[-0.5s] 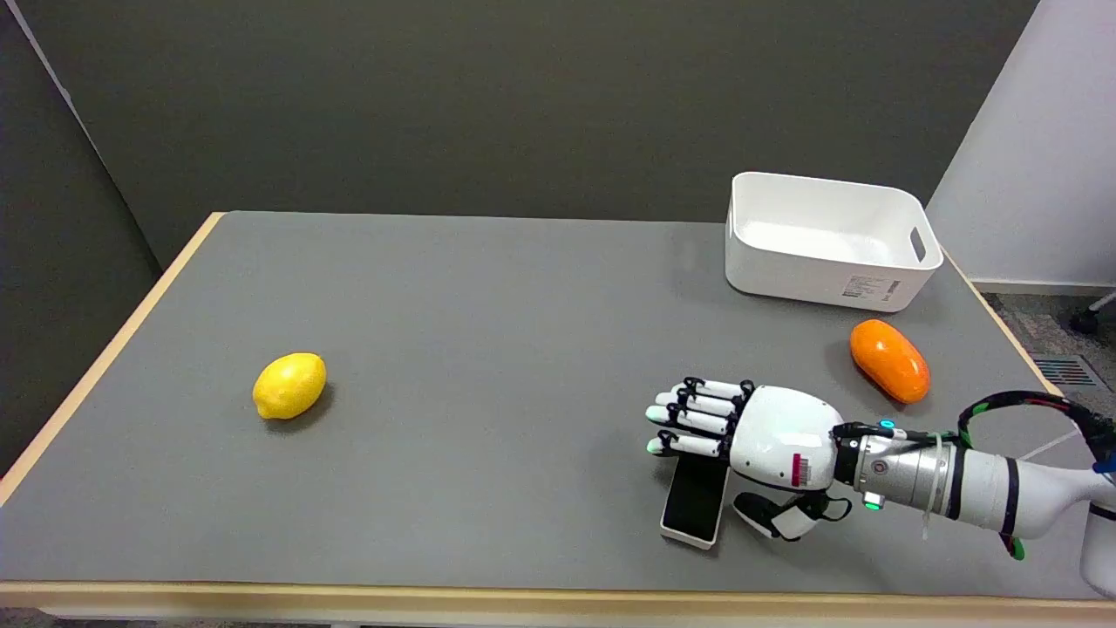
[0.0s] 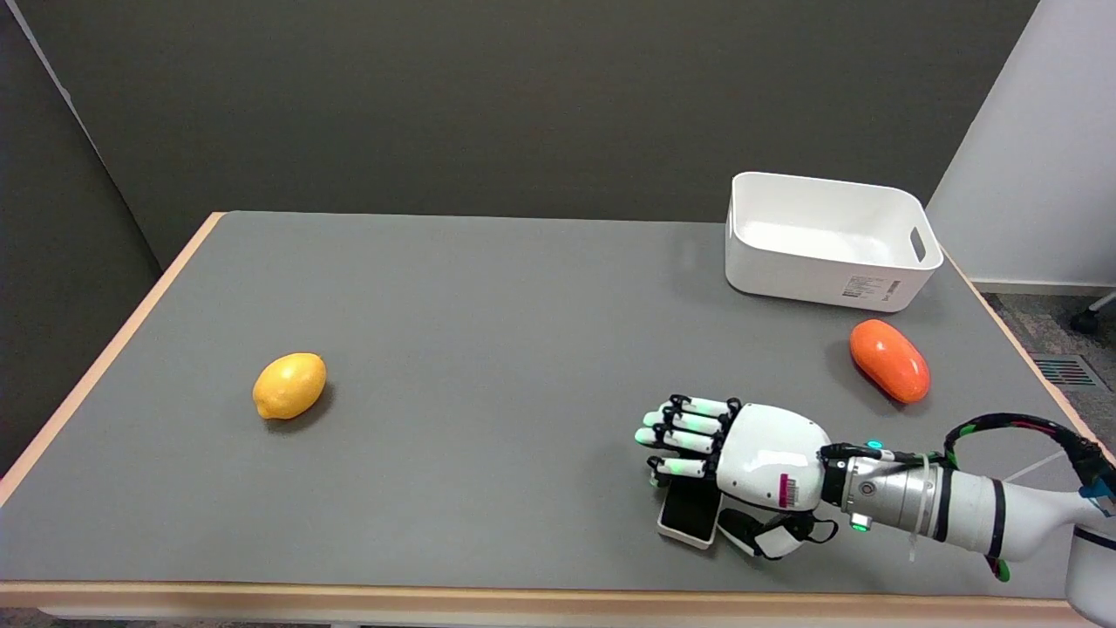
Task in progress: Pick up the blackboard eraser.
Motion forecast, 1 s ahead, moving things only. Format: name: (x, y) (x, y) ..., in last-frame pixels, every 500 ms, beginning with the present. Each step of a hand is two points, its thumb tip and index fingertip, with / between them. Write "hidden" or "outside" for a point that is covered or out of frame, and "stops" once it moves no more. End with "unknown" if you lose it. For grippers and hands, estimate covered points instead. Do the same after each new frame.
black and white blackboard eraser: (696, 497) (684, 506) (675, 467)
white five-fingered robot hand: (720, 520)/(650, 464) (696, 536)/(645, 461) (685, 501)/(643, 422)

